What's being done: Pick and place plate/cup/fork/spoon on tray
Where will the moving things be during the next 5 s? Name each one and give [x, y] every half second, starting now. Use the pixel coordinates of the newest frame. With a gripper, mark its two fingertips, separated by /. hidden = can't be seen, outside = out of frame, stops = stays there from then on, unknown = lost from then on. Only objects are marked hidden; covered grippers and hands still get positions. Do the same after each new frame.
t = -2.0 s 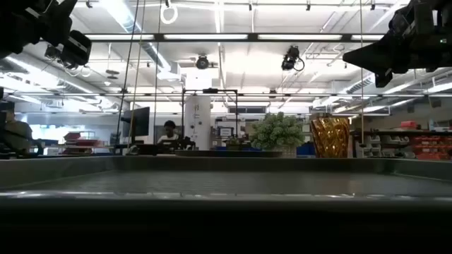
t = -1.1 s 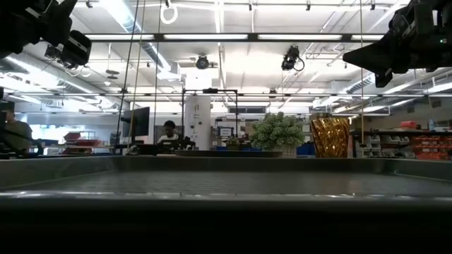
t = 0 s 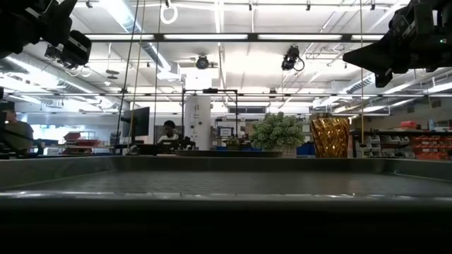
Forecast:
robot's left gripper: outside outside outside outside [109, 37]/[103, 27] [136, 55]/[134, 48] [166, 51]/[165, 44] [200, 62]/[200, 56] [249, 81]/[250, 77] [285, 90]/[287, 87] [306, 99]/[308, 97]
robot's right gripper: [343, 59]/[343, 59] [343, 59]/[343, 59] [343, 59]/[343, 59] [343, 59]/[343, 59] [343, 54]/[343, 55] [344, 42]/[344, 42] [342, 47]/[342, 48] [339, 58]/[339, 59] [339, 47]/[339, 48] [344, 59]/[344, 59] [344, 74]/[345, 75]

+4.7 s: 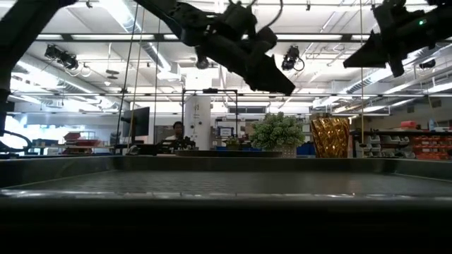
amber faceted cup: [331, 139] [331, 139] [331, 139] [331, 139] [322, 139] [314, 138] [310, 138] stops
robot's left gripper: [293, 92]/[295, 89] [303, 103]/[305, 102] [286, 101]/[287, 100] [287, 109]/[287, 108] [292, 112]/[292, 114] [292, 111]/[293, 118] [295, 101]/[292, 106] [304, 87]/[301, 91] [302, 104]/[298, 107] [299, 113]/[295, 117] [297, 113]/[295, 116]
robot's right gripper: [344, 66]/[344, 66] [349, 86]/[350, 87] [346, 104]/[347, 104] [340, 130]/[340, 130] [334, 144]/[335, 144] [319, 142]/[319, 143] [317, 130]/[318, 131] [331, 116]/[332, 117] [337, 110]/[337, 110] [347, 103]/[347, 103] [347, 90]/[348, 91]

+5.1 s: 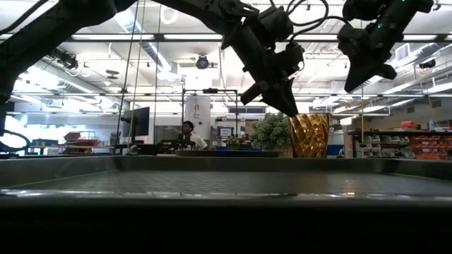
amber faceted cup: [309, 138] [304, 137] [298, 137] [303, 123] [329, 113] [339, 120] [348, 127] [352, 129] [356, 130] [361, 131] [361, 131]
robot's left gripper: [296, 114]/[294, 116] [297, 113]/[292, 118] [294, 129]/[292, 131] [296, 115]/[295, 115] [316, 102]/[316, 102] [332, 111]/[331, 111] [327, 114]/[325, 114] [343, 107]/[333, 111] [344, 104]/[334, 110] [351, 95]/[342, 101] [331, 46]/[326, 47]
robot's right gripper: [346, 90]/[347, 90] [346, 89]/[347, 90] [344, 88]/[345, 89] [345, 83]/[346, 83] [354, 77]/[354, 77] [350, 75]/[351, 75] stops

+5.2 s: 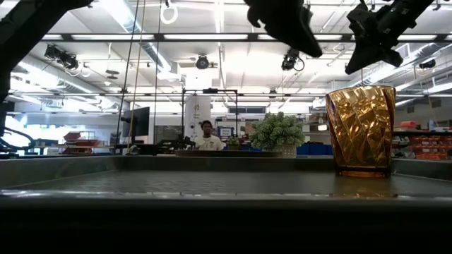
robot's left gripper: [320, 55]/[317, 54] [276, 80]/[273, 79] [245, 81]/[242, 80] [215, 97]/[214, 96] [181, 111]/[182, 112] [165, 124]/[168, 124] [137, 147]/[145, 146] [138, 158]/[146, 157] [140, 163]/[148, 163] [139, 166]/[145, 167] [139, 172]/[140, 173]
robot's right gripper: [347, 73]/[347, 73] [346, 70]/[346, 71] [345, 68]/[345, 68] [338, 62]/[339, 62] [333, 60]/[333, 60] [311, 25]/[311, 26] [308, 20]/[308, 21] [305, 25]/[305, 25] stops

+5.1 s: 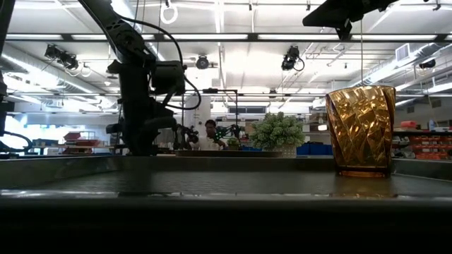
robot's left gripper: [139, 172]/[140, 173] [142, 171]/[142, 171] [147, 163]/[148, 163] [149, 162]/[150, 162] [147, 162]/[148, 162] [147, 161]/[151, 162] [162, 153]/[165, 153] [165, 148]/[165, 150] [167, 143]/[164, 146] [180, 141]/[174, 145] [188, 156]/[183, 159]

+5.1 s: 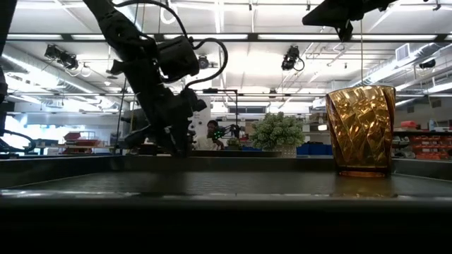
dark round plate: [228, 155] [229, 146] [228, 131] [232, 100] [255, 99] [285, 145] [309, 155] [331, 163] [345, 162] [359, 162] [371, 162]
robot's left gripper: [188, 158]/[183, 162] [185, 163]/[185, 163] [175, 128]/[174, 128] [145, 108]/[145, 108] [110, 113]/[110, 113] [138, 153]/[138, 153] [175, 165]/[173, 165] [192, 155]/[177, 163] [228, 134]/[196, 154] [243, 125]/[215, 145] [251, 119]/[227, 139]

